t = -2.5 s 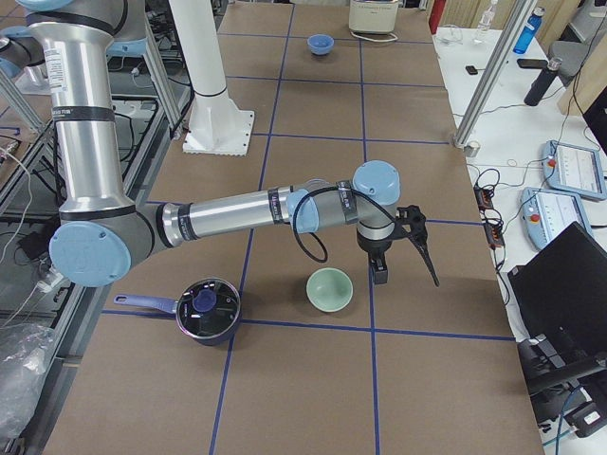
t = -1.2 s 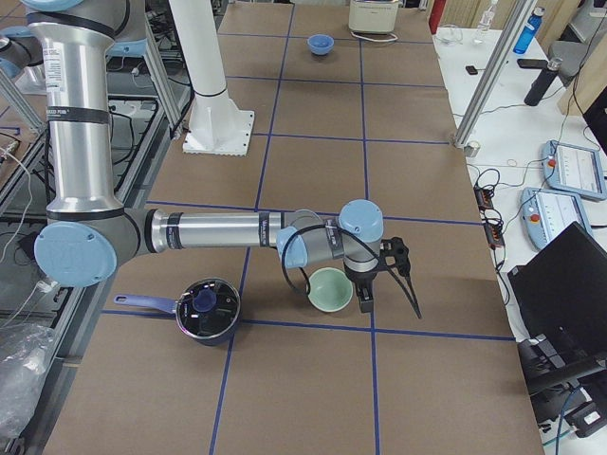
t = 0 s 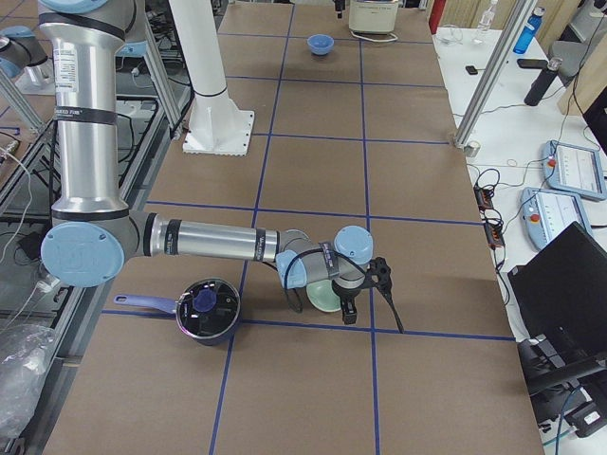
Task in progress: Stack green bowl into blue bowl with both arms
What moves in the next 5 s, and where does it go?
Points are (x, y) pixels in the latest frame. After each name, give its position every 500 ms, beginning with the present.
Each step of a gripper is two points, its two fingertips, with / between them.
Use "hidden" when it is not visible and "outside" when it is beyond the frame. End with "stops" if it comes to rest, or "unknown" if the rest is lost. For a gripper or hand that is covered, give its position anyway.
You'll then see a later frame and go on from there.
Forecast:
green bowl: (329, 289) (329, 289) (329, 289) (329, 289) (329, 289) (329, 289) (329, 289) (334, 290) (343, 279) (360, 242) (378, 205)
blue bowl: (321, 45) (321, 45) (321, 45) (321, 45) (321, 45) (321, 45) (321, 45) (322, 45) (325, 47) (331, 52) (337, 57)
robot's left gripper: (340, 9)/(336, 17) (339, 19)/(336, 27) (335, 25)/(332, 33) (329, 29)/(325, 36) (326, 33)/(323, 40) (325, 33)/(322, 40) (324, 35)/(321, 42) (324, 39)/(322, 42) (323, 41)/(323, 41) (325, 42)/(325, 42) (336, 47)/(336, 47)
robot's right gripper: (340, 288)/(346, 318) (338, 289)/(344, 318) (338, 291)/(344, 320) (341, 290)/(347, 319) (342, 293)/(349, 321) (341, 294)/(348, 322) (340, 295)/(346, 322) (342, 305)/(344, 314) (344, 307)/(344, 308) (360, 283)/(360, 284) (377, 225)/(377, 226)

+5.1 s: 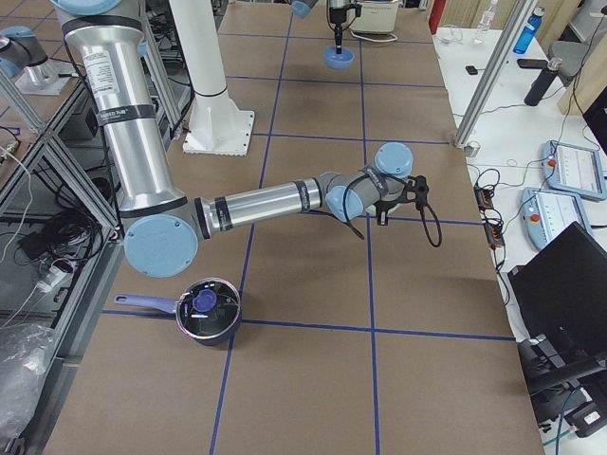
green bowl: (381, 198) (379, 171) (378, 155) (377, 146) (377, 146) (377, 145) (372, 141) (364, 133) (353, 127) (341, 125) (329, 122)
blue bowl: (339, 58) (334, 87) (334, 107) (337, 121) (334, 126) (331, 131) (329, 134) hidden hidden hidden (329, 134)
robot's left gripper: (336, 53)/(336, 53) (331, 84)/(331, 85) (334, 100)/(334, 100) (335, 114)/(335, 115) (330, 120)/(330, 121) (329, 123)/(329, 123) (329, 119)/(330, 125) (340, 84)/(340, 92) (353, 37)/(351, 44) (355, 6)/(350, 13) outside
robot's right gripper: (379, 214)/(379, 216) (377, 184)/(376, 185) (370, 165)/(370, 166) (370, 159)/(370, 160) (370, 157)/(370, 159) (370, 157)/(370, 159) (369, 157)/(369, 158) (362, 147)/(362, 148) (343, 138)/(343, 139) (329, 130)/(329, 131) (322, 130)/(322, 131)

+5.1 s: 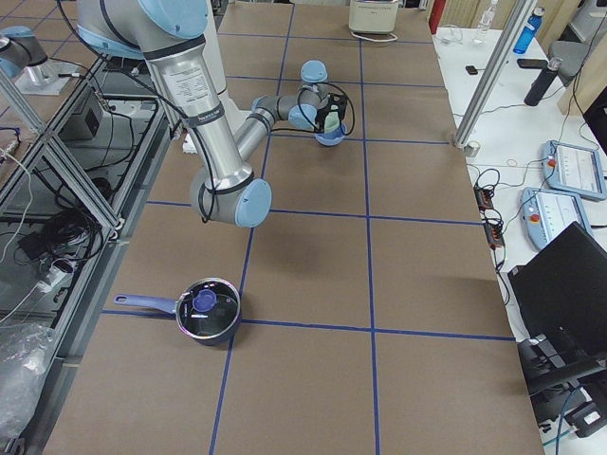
robot's right gripper: (322, 130)/(322, 131) (326, 133)/(325, 134) (331, 134)/(331, 135) (332, 135)/(332, 136) (332, 135)/(332, 136) (330, 135)/(330, 136) (329, 135)/(329, 136) (329, 135)/(329, 136) (331, 129)/(330, 141) (345, 122)/(342, 142) (374, 136)/(375, 158)

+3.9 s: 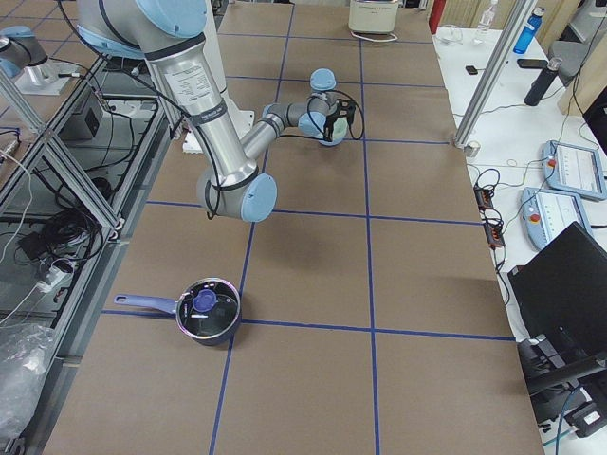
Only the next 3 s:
robot's right gripper: (331, 131)/(330, 140) (339, 123)/(336, 142) (365, 130)/(365, 151) (394, 160)/(399, 182) (418, 207)/(428, 233) (414, 239)/(422, 269) (405, 251)/(411, 283)

